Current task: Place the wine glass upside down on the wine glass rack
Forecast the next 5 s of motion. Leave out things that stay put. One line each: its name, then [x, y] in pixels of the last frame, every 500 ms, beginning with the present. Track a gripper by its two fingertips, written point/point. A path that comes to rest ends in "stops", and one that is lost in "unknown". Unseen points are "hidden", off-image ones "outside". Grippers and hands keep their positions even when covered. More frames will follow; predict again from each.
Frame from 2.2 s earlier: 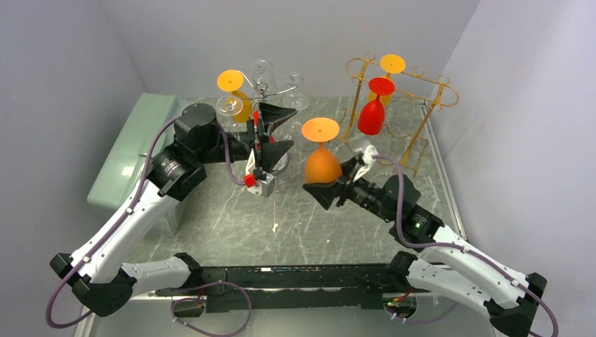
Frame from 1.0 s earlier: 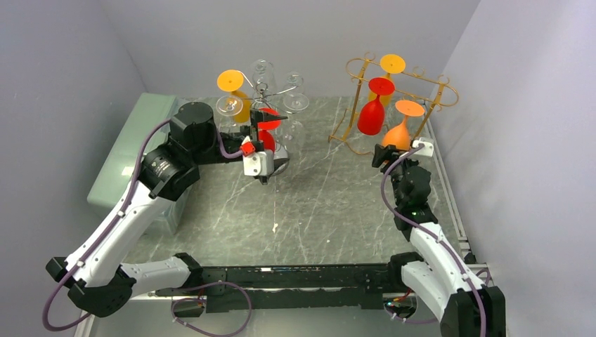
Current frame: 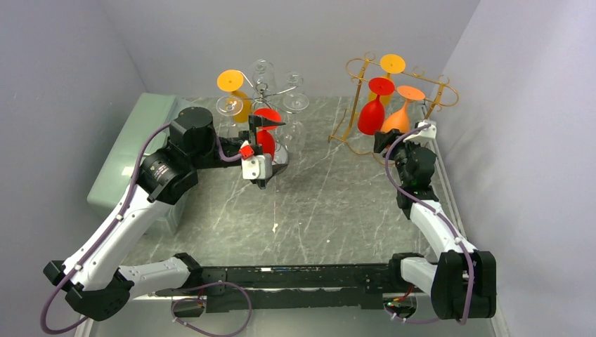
chrome rack with hanging glasses: [264, 119] [264, 119] [264, 119] [264, 119] [264, 119] [264, 119] [264, 119] [264, 119] [266, 114] [267, 109] [270, 102]
robot's left gripper: [285, 125]/[287, 164] [285, 125]/[287, 164] [285, 126]/[287, 164] [280, 144]/[283, 181] [266, 189]/[268, 211] [256, 201]/[256, 208] [256, 192]/[255, 197] [253, 171]/[252, 174] [250, 165]/[249, 168] [250, 155]/[250, 158] [254, 146]/[254, 148]
robot's right gripper: [377, 131]/[395, 134] [379, 132]/[396, 136] [376, 131]/[399, 138] [382, 133]/[405, 141] [348, 166]/[366, 168] [320, 184]/[334, 184] [309, 188]/[321, 188] [296, 186]/[298, 186] [278, 173]/[278, 173] [277, 169]/[277, 169] [281, 156]/[282, 156]

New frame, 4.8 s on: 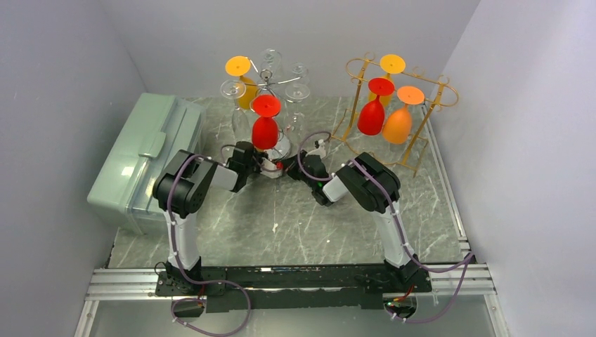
chrome rack with hanging glasses: [268, 106] [272, 98] [274, 93] stops
pale green lidded box: [148, 161] [148, 161] [148, 161] [148, 161] [148, 161] [145, 161] [140, 160] [137, 159] [134, 159] [132, 159] [129, 158]
robot's left gripper: [253, 149]/[252, 152] [258, 139]/[258, 142] [262, 125]/[261, 137] [265, 140]/[265, 161] [253, 171]/[261, 191] [221, 166]/[240, 177] [211, 170]/[232, 180] [201, 166]/[224, 171] [196, 162]/[220, 166] [194, 162]/[218, 165] [191, 163]/[215, 164]
robot's right gripper: [279, 161]/[279, 161] [286, 147]/[286, 147] [292, 141]/[292, 141] [307, 158]/[307, 158] [327, 162]/[334, 165] [365, 166]/[389, 175] [393, 162]/[418, 176] [394, 164]/[419, 175] [390, 164]/[415, 173] stops

